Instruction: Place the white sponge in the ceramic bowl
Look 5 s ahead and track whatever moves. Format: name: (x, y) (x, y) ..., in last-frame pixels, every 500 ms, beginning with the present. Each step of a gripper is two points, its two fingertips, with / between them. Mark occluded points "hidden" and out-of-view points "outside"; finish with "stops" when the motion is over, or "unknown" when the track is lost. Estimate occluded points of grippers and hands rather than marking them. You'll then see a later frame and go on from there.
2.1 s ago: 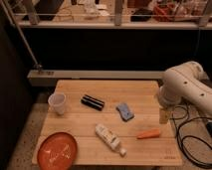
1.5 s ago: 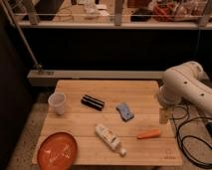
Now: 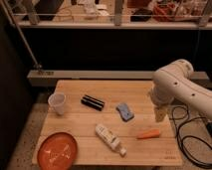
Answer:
robot's right gripper: (160, 121)/(151, 97) (156, 119)/(145, 96) (155, 118)/(141, 96) (154, 117)/(138, 96) (153, 117)/(135, 98) (151, 116)/(132, 99) (150, 116)/(131, 100) (149, 116)/(129, 101) (147, 116)/(127, 103) (144, 116)/(124, 104) (142, 117)/(123, 106)

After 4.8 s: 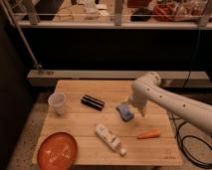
blue sponge: (125, 112) (125, 112) (125, 112) (125, 112) (125, 112) (125, 112) (125, 111) (124, 111) (117, 111) (110, 114) (104, 117)
robot's right gripper: (143, 117)/(124, 106) (143, 117)/(123, 107) (141, 119)/(122, 110) (140, 120)/(120, 112) (139, 121)/(120, 113) (136, 121)/(121, 115) (130, 118)/(126, 117) (129, 117)/(127, 117) (125, 118)/(123, 117) (119, 121)/(117, 120) (114, 124)/(112, 123)

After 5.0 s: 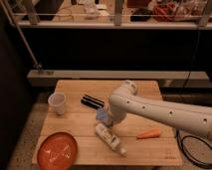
blue sponge: (104, 117) (97, 121) (87, 126) (77, 130) (73, 134) (68, 137) (63, 139) (58, 141) (57, 142) (56, 141) (55, 141)
robot's right gripper: (114, 124)/(112, 123) (108, 127)/(106, 127) (97, 132)/(95, 132) (89, 136)/(87, 136) (84, 140)/(83, 140) (80, 142)/(78, 143) (75, 144)/(73, 145) (69, 145)/(68, 146) (68, 146)/(67, 146) (67, 145)/(66, 146) (66, 145)/(64, 145)

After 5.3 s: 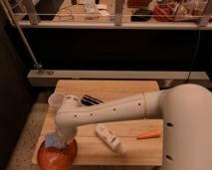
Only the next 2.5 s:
robot's right gripper: (67, 144)/(62, 146) (69, 143)/(60, 146) (69, 142)/(60, 144) (69, 141)/(60, 143) (67, 141)/(62, 142) (67, 140)/(62, 141)

